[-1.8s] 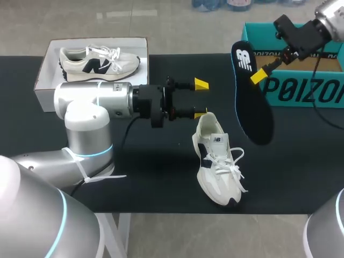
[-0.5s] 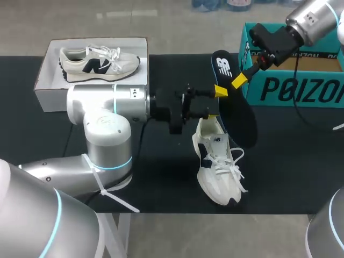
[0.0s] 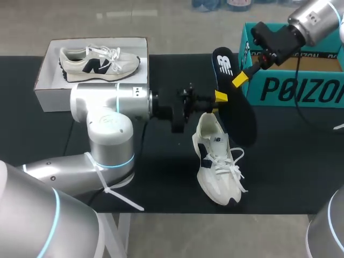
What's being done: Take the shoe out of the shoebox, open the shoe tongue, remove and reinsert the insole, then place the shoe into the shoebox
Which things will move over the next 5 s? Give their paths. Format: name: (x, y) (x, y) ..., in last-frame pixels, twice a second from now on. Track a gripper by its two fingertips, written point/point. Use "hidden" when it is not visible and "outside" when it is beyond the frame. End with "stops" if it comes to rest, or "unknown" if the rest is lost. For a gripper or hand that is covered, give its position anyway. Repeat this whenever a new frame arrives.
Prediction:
black and blue insole: (235, 99) (232, 101) (232, 102) (225, 110) (211, 114) (204, 115) (206, 118) (208, 119) stops
robot's left gripper: (227, 99)/(225, 106) (226, 99)/(225, 104) (225, 101)/(225, 102) (217, 104)/(217, 105) (202, 108)/(202, 109) (195, 108)/(195, 109) (199, 111)/(199, 112) (201, 113)/(201, 114) stops
robot's right gripper: (235, 85)/(235, 85) (231, 88)/(231, 88) (231, 88)/(231, 88) (245, 83)/(246, 85) (283, 83)/(283, 76) (302, 100)/(309, 85) (296, 107)/(312, 86) (295, 111)/(311, 91) stops

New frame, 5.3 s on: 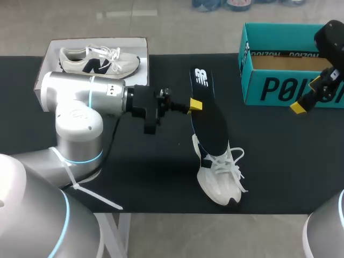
black and blue insole: (208, 112) (202, 93) (203, 88) (204, 83) (204, 80) (202, 81) (204, 76) (208, 68) (207, 66) (206, 64) (205, 62)
robot's left gripper: (201, 108)/(201, 108) (196, 91)/(195, 92) (198, 83)/(197, 83) (201, 80)/(201, 80) (197, 79)/(197, 79) (194, 78)/(194, 79) (196, 68)/(197, 69) (197, 70)/(197, 71) (197, 69)/(197, 70) (197, 67)/(197, 68) (200, 69)/(200, 70)

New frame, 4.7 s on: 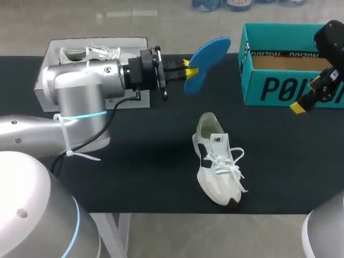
black and blue insole: (205, 63) (205, 61) (202, 63) (200, 67) (198, 74) (199, 74) (199, 74) (200, 74) (199, 74) (196, 77) (191, 75)
robot's left gripper: (198, 68)/(198, 69) (198, 67)/(198, 68) (196, 67)/(197, 67) (199, 69)/(200, 68) (195, 75)/(195, 74) (196, 74)/(196, 73) (196, 74)/(196, 73) (196, 74)/(196, 73) (196, 74)/(196, 73) (197, 89)/(197, 89) (185, 83)/(186, 84)
robot's right gripper: (294, 110)/(310, 90) (294, 110)/(310, 90) (294, 110)/(310, 90) (294, 110)/(310, 90) (294, 110)/(310, 90) (289, 105)/(306, 84) (267, 92)/(286, 72) (265, 90)/(284, 70) stops

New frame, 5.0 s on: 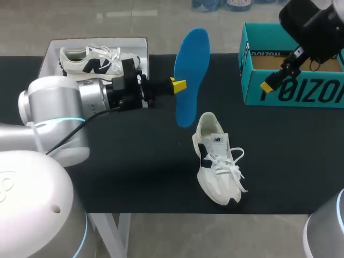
black and blue insole: (191, 75) (193, 74) (194, 69) (198, 77) (201, 85) (201, 89) (191, 92) (183, 103) (184, 96) (183, 88) (181, 82)
robot's left gripper: (185, 83)/(186, 84) (187, 82)/(187, 82) (186, 78)/(187, 79) (182, 91)/(182, 93) (183, 92)/(183, 94) (183, 91)/(183, 92) (180, 87)/(180, 89) (171, 99)/(170, 100) (173, 92)/(172, 93) (173, 80)/(173, 81) (174, 79)/(173, 80)

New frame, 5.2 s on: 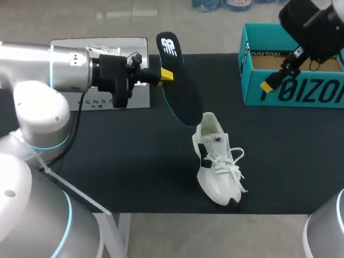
robot's right gripper: (265, 89)/(284, 70) (265, 89)/(284, 70) (265, 89)/(284, 70) (265, 89)/(284, 70) (265, 89)/(284, 70) (288, 85)/(299, 71) (286, 87)/(284, 79) (246, 89)/(244, 85) (217, 86)/(216, 83) (200, 82)/(200, 78) (189, 83)/(190, 81)

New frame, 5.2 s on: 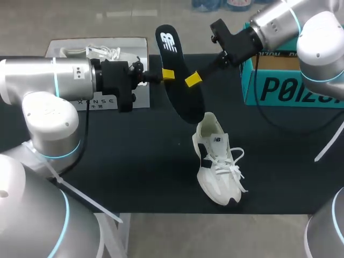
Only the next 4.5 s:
black and blue insole: (181, 76) (182, 76) (182, 76) (182, 76) (197, 75) (208, 81) stops
robot's left gripper: (173, 76)/(173, 76) (173, 76)/(173, 76) (173, 76)/(173, 76) (174, 75)/(173, 76) (169, 80)/(161, 93) (149, 89)/(142, 114) (148, 89)/(141, 115) (149, 89)/(141, 115) (135, 84)/(128, 114) (138, 89)/(131, 120)
robot's right gripper: (187, 84)/(188, 82) (180, 82)/(180, 82) (185, 81)/(186, 81) (186, 82)/(186, 82) (201, 82)/(201, 81) (212, 86)/(213, 86) stops

